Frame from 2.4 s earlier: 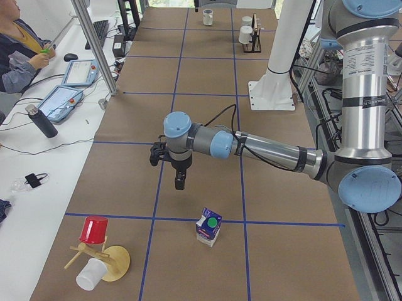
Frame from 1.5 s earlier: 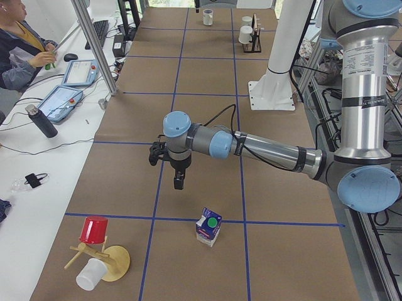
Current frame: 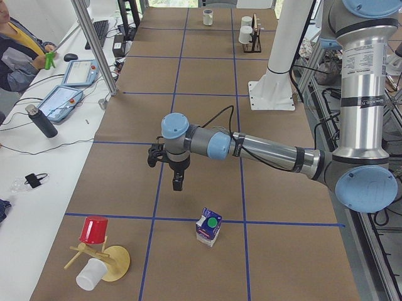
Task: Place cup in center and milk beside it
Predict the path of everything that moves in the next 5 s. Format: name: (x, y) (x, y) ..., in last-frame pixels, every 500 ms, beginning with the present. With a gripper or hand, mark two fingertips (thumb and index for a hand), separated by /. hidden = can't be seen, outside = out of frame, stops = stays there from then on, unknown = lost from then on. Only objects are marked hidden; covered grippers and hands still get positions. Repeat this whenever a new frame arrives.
white mug: (208, 18) (208, 18) (208, 18) (207, 18) (201, 21) (195, 23) (189, 35) (189, 58) (193, 79) (187, 84) (180, 86)
hand on the left: (46, 56)/(48, 59) (45, 60)/(47, 63) (43, 64)/(45, 68) (42, 65)/(45, 68) (43, 53)/(47, 58) (44, 42)/(49, 47) (44, 36)/(50, 41) (43, 34)/(48, 40) (38, 28)/(43, 33) (33, 18)/(38, 23) (31, 20)/(35, 24)
hand on the right: (50, 46)/(54, 50) (48, 47)/(53, 51) (47, 47)/(51, 51) (52, 44)/(56, 48) (78, 30)/(82, 34) (103, 16)/(108, 19) (116, 9)/(121, 12) (107, 7)/(113, 10) (80, 7)/(85, 9) (49, 25)/(53, 33) (42, 33)/(45, 43)
robot's left gripper: (179, 189)/(183, 170) (178, 187)/(182, 168) (178, 184)/(182, 165) (177, 183)/(182, 164) stops
robot's right gripper: (202, 9)/(202, 4) (202, 12)/(202, 8) (204, 14)/(204, 10) (205, 16)/(205, 12) (203, 15)/(203, 15) (195, 13)/(195, 13) (181, 28)/(181, 27) (182, 56)/(181, 55) (185, 72)/(184, 71) (176, 75)/(176, 75) (168, 77)/(168, 76)

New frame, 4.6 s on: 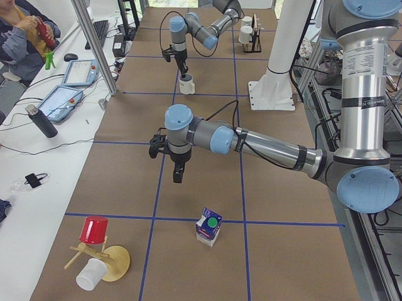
white mug: (187, 85) (179, 86) stops
hand on the left: (33, 17)/(38, 22) (30, 20)/(35, 25) (33, 22)/(37, 28) (33, 23)/(37, 29) (31, 21)/(36, 28) (28, 23)/(31, 27) (25, 27)/(24, 27) (22, 30)/(17, 27) (19, 29)/(15, 25) (17, 27)/(13, 23) (16, 26)/(12, 22)
hand on the right: (45, 28)/(49, 36) (42, 34)/(44, 44) (43, 35)/(46, 46) (43, 36)/(47, 46) (42, 36)/(46, 46) (40, 30)/(43, 40) (36, 20)/(40, 29) (32, 10)/(36, 18) (29, 6)/(32, 11) (26, 2)/(27, 5) outside
robot's left gripper: (179, 181)/(183, 162) (179, 180)/(183, 161) (179, 180)/(183, 161) (179, 180)/(183, 161) (189, 194)/(190, 173) (201, 217)/(194, 194) (209, 229)/(197, 207) (213, 230)/(197, 210) (214, 234)/(197, 215) (211, 238)/(193, 221) (211, 237)/(192, 220)
robot's right gripper: (175, 75)/(174, 75) (168, 77)/(168, 76) (167, 77)/(167, 77) (167, 78)/(165, 75) (164, 67)/(159, 60) (167, 55)/(164, 48) (170, 52)/(167, 46) (172, 51)/(169, 44) stops

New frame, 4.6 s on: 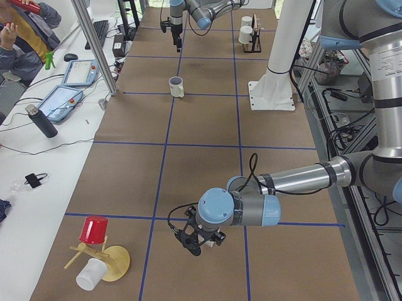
blue and white milk carton: (209, 228) (209, 228) (209, 228) (209, 228) (209, 228) (208, 227) (208, 227) (207, 226) (195, 206) (171, 169) (160, 133)
hand on the left: (16, 27)/(13, 23) (16, 26)/(12, 22) (15, 25)/(11, 21) (15, 24)/(10, 21) (15, 24)/(10, 21) (17, 23)/(14, 21) (24, 20)/(24, 21) (30, 17)/(35, 22) (34, 16)/(40, 23) stops
hand on the right: (25, 1)/(26, 4) outside outside outside outside outside outside (45, 29)/(49, 38) stops
robot's left gripper: (211, 238)/(193, 221) (211, 237)/(192, 220) (212, 235)/(193, 218) (213, 235)/(194, 219) (216, 236)/(197, 220) (215, 233)/(197, 217) (215, 233)/(197, 217) (214, 231)/(199, 218) (202, 215)/(191, 206) (170, 167)/(159, 160) (157, 115)/(147, 109)
robot's right gripper: (173, 50)/(170, 44) (174, 50)/(171, 44) (174, 51)/(172, 44) (175, 51)/(172, 45) (175, 51)/(172, 45) (175, 51)/(172, 44) (175, 51)/(172, 44) (176, 51)/(174, 44) (178, 46)/(176, 40) (184, 30)/(183, 24) (189, 20)/(189, 14)

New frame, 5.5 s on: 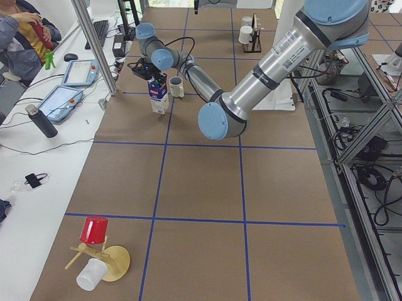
hand on the left: (35, 15)/(41, 23) (35, 15)/(41, 22) (38, 19)/(43, 26) (41, 25)/(47, 32) (44, 29)/(50, 36) (45, 31)/(51, 38) (47, 34)/(53, 41) (45, 36)/(51, 42) (43, 38)/(48, 44) (43, 39)/(48, 45) (37, 42)/(42, 48)
hand on the right: (43, 29)/(46, 39) (42, 28)/(46, 39) (58, 19)/(63, 27) (85, 5)/(90, 7) (99, 3)/(104, 4) (108, 7)/(113, 9) (117, 12)/(122, 14) (96, 21)/(102, 21) (72, 31)/(79, 29) (65, 34)/(72, 31) (50, 37)/(54, 38)
robot's left gripper: (160, 89)/(152, 84) (159, 83)/(151, 78) (160, 81)/(152, 76) (163, 82)/(154, 76) (165, 78)/(152, 70) (162, 88)/(151, 76) (155, 126)/(153, 109) (155, 177)/(164, 160) (175, 190)/(182, 172) (184, 185)/(187, 166) (186, 185)/(189, 165)

